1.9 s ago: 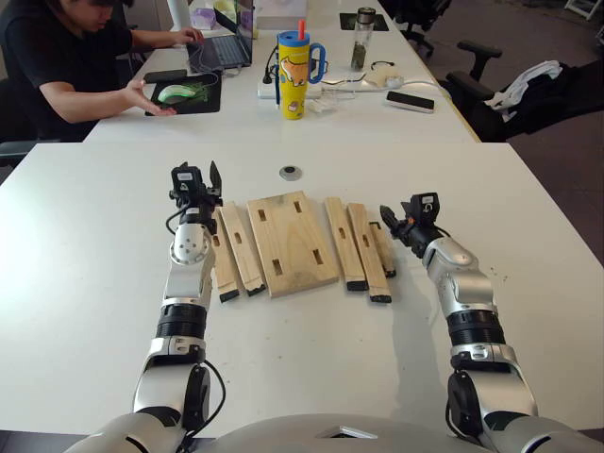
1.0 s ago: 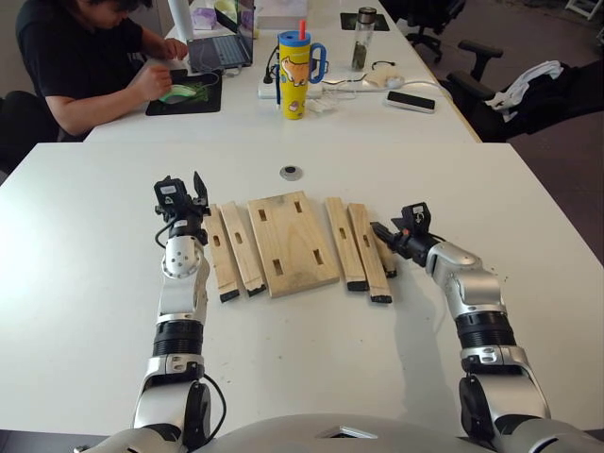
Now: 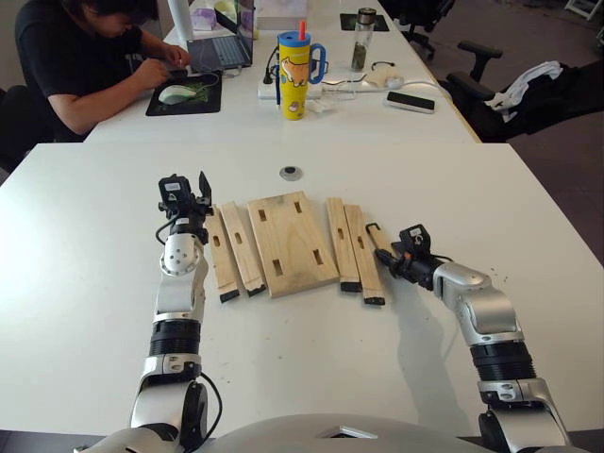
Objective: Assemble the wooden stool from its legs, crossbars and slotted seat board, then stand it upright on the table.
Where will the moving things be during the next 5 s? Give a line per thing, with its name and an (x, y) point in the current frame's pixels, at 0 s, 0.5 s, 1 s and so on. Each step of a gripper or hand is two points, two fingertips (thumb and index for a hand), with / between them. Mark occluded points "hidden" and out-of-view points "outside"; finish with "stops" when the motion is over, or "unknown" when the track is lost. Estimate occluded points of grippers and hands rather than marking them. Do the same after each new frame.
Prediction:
short wooden crossbar: (383, 250) (366, 206) (346, 174) (327, 168) (322, 176) (321, 180) (245, 188) (213, 217) (214, 228) (222, 216) (222, 221)
left gripper: (175, 174)/(202, 171) (239, 162)/(263, 162) (291, 152)/(308, 153) (315, 147)/(325, 146) (311, 139)/(321, 143) (309, 143)/(315, 150) (219, 156)/(228, 162) (179, 192)/(189, 195) (179, 207)/(188, 209) (187, 196)/(195, 198) (187, 202)/(195, 203)
right gripper: (375, 251)/(392, 243) (358, 209)/(374, 203) (338, 180)/(354, 174) (319, 176)/(335, 166) (314, 182)/(330, 173) (312, 186)/(327, 176) (335, 199)/(355, 188) (335, 207)/(356, 195) (325, 211)/(344, 198) (317, 213)/(336, 199) (316, 215)/(334, 199)

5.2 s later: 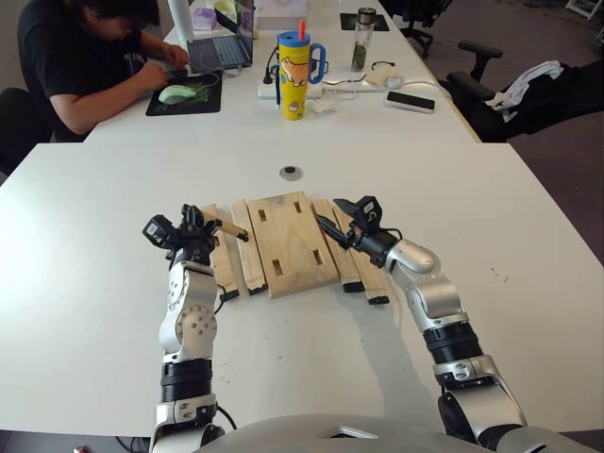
short wooden crossbar: (222, 226) (218, 224) (219, 228) (218, 230) (220, 229) (221, 228) (221, 229) (222, 229) (230, 230) (245, 236) (263, 247)
wooden stool leg: (248, 246) (239, 253) (224, 257) (224, 259) (225, 259) (225, 259) (224, 259) (225, 258) (227, 257) (227, 258) (231, 259)
wooden stool leg: (220, 253) (220, 253) hidden (205, 254) (204, 254) (204, 254) (204, 254) (204, 254) (205, 254) hidden (206, 253)
left gripper: (186, 206)/(194, 208) (195, 194)/(203, 198) (213, 199)/(219, 204) (205, 196)/(216, 199) (200, 142)/(217, 143) (205, 99)/(218, 98) (211, 138)/(223, 135) (219, 150)/(231, 147) (222, 168)/(232, 166) (222, 186)/(230, 184) (194, 158)/(203, 156)
right gripper: (315, 215)/(333, 199) (319, 219)/(339, 206) (323, 220)/(343, 208) (321, 219)/(342, 207) (320, 218)/(340, 206) (319, 216)/(339, 205) (320, 214)/(341, 204) (320, 215)/(341, 204) (319, 218)/(339, 207) stops

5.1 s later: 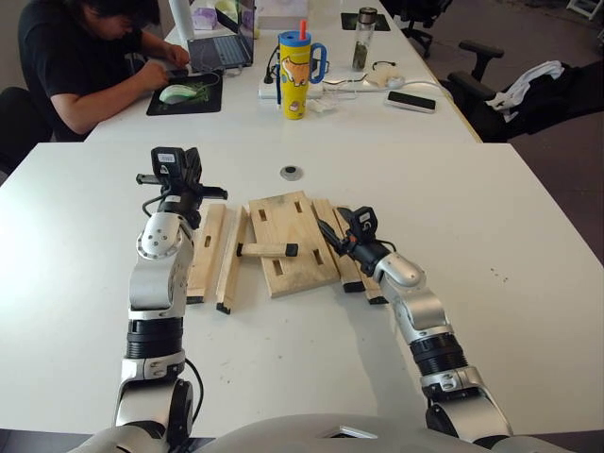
short wooden crossbar: (267, 250) (266, 250) (266, 250) (266, 251) (269, 235) (287, 167) (298, 166) (305, 186) (313, 205) (341, 198) (358, 187)
wooden stool leg: (232, 260) (231, 260) (231, 260) (231, 259) (234, 240) (266, 184) (282, 184) (293, 200) (305, 217) (339, 212) (365, 202)
left gripper: (187, 150)/(196, 148) (211, 217)/(224, 219) (219, 256)/(238, 260) (221, 263)/(237, 268) (226, 244)/(235, 247) (248, 195)/(256, 197) (260, 196)/(268, 198) (268, 211)/(276, 214) (276, 225)/(284, 229) (258, 203)/(268, 205) (252, 195)/(262, 199)
right gripper: (317, 220)/(337, 208) (334, 216)/(356, 207) (343, 219)/(366, 211) (343, 220)/(366, 212) (353, 211)/(377, 205) (381, 183)/(394, 185) (376, 173)/(385, 177) (361, 169)/(371, 172) (346, 165)/(356, 168) (375, 161)/(385, 164) (400, 156)/(409, 158)
hand on the left: (166, 72)/(171, 76) (133, 47)/(138, 51) (115, 34)/(119, 32) (129, 44)/(135, 48) (153, 61)/(157, 67) stops

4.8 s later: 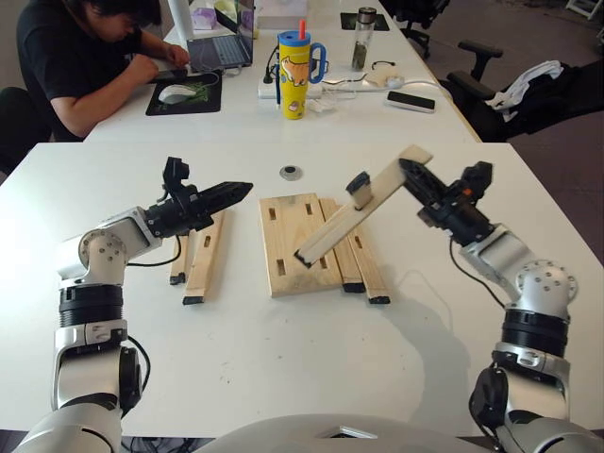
slotted wooden seat board: (300, 243) (298, 238) (296, 232) (294, 229) (292, 227) (290, 226) stops
short wooden crossbar: (361, 191) (355, 180) (350, 170) (339, 173) (338, 182) (340, 184) (328, 186) (327, 187) (308, 196) (295, 209) (293, 212)
wooden stool leg: (363, 206) (367, 195) (370, 184) (365, 185) (369, 191) (378, 189) (365, 192) (364, 193) (349, 190) (338, 195) (337, 198)
left gripper: (243, 184)/(254, 185) (265, 212)/(273, 219) (287, 240)/(292, 253) (296, 250)/(301, 266) stops
right gripper: (399, 159)/(409, 161) (400, 151)/(410, 154) (402, 144)/(412, 146) (393, 148)/(404, 150) (395, 155)/(406, 158) (399, 154)/(411, 157) (387, 156)/(399, 159) (385, 157)/(398, 160) (359, 153)/(376, 155) (340, 162)/(360, 164) (331, 178)/(357, 179)

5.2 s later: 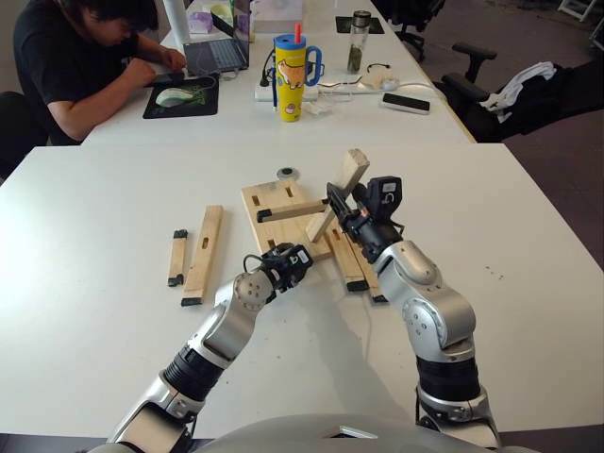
slotted wooden seat board: (285, 224) (281, 221) (283, 222) (282, 222) (282, 223) (283, 222) (285, 221) (286, 221) (288, 227) (290, 234) (291, 235)
short wooden crossbar: (293, 210) (287, 206) (287, 206) (285, 206) (283, 207) (284, 207) (287, 206) (288, 206) (292, 213) (298, 222) (299, 224)
wooden stool leg: (337, 197) (331, 193) (331, 194) (329, 195) (327, 195) (328, 195) (331, 195) (333, 195) (339, 200) (346, 208) (347, 210)
wooden stool leg: (341, 244) (340, 244) (339, 245) (338, 245) (336, 245) (335, 245) (336, 247) (342, 210) (390, 145) (447, 75) (393, 151)
left gripper: (295, 246)/(300, 262) (292, 243)/(296, 260) (291, 243)/(295, 260) (290, 244)/(294, 260) (288, 244)/(293, 260) (289, 244)/(294, 260) (292, 244)/(297, 260) (293, 243)/(297, 259) (294, 253)/(302, 274) (297, 267)/(307, 293) (296, 225)/(306, 247)
right gripper: (327, 183)/(358, 184) (391, 15)/(409, 17) (333, 106)/(343, 108) (333, 171)/(348, 169) (332, 235)/(352, 230) (329, 268)/(351, 261) (330, 265)/(350, 260) (337, 233)/(356, 229) (379, 174)/(398, 175) (430, 110)/(449, 116) (404, 218)/(420, 203)

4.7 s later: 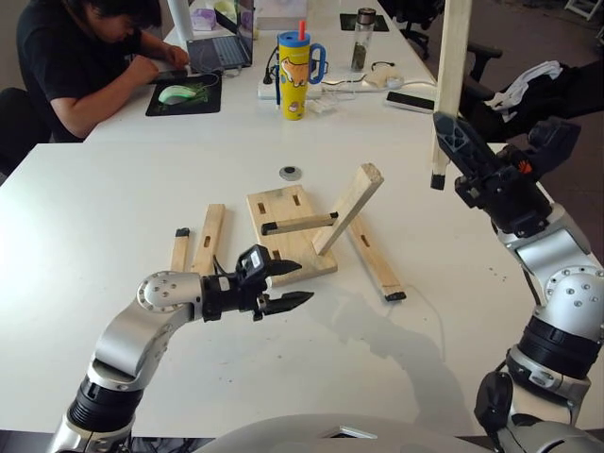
short wooden crossbar: (299, 224) (299, 224) (299, 224) (299, 224) (299, 224) (300, 224) (301, 223) (303, 217) (304, 212) stops
wooden stool leg: (347, 210) (347, 210) (347, 210) (347, 210) (347, 210) (348, 210) (349, 208) (349, 201) (349, 194) stops
wooden stool leg: (452, 66) (367, 189) (337, 231) (333, 256) (329, 269) (301, 265) (225, 223) (231, 215) (237, 206) (246, 205) (253, 208)
left gripper: (302, 266)/(314, 293) (296, 208)/(305, 227) (302, 196)/(308, 211) (303, 200)/(307, 213) (300, 211)/(303, 220) (273, 212)/(278, 219) (202, 182)/(209, 190) (209, 176)/(218, 186) (216, 170)/(228, 183) (229, 171)/(242, 186) (243, 176)/(254, 195)
right gripper: (434, 112)/(453, 117) (388, 260)/(402, 237) (365, 290)/(373, 264) (362, 307)/(367, 279) (362, 315)/(362, 286) (356, 309)/(347, 284) (300, 290)/(315, 276) (301, 275)/(317, 263) (303, 260)/(319, 250) (298, 250)/(315, 242) (295, 249)/(313, 240)

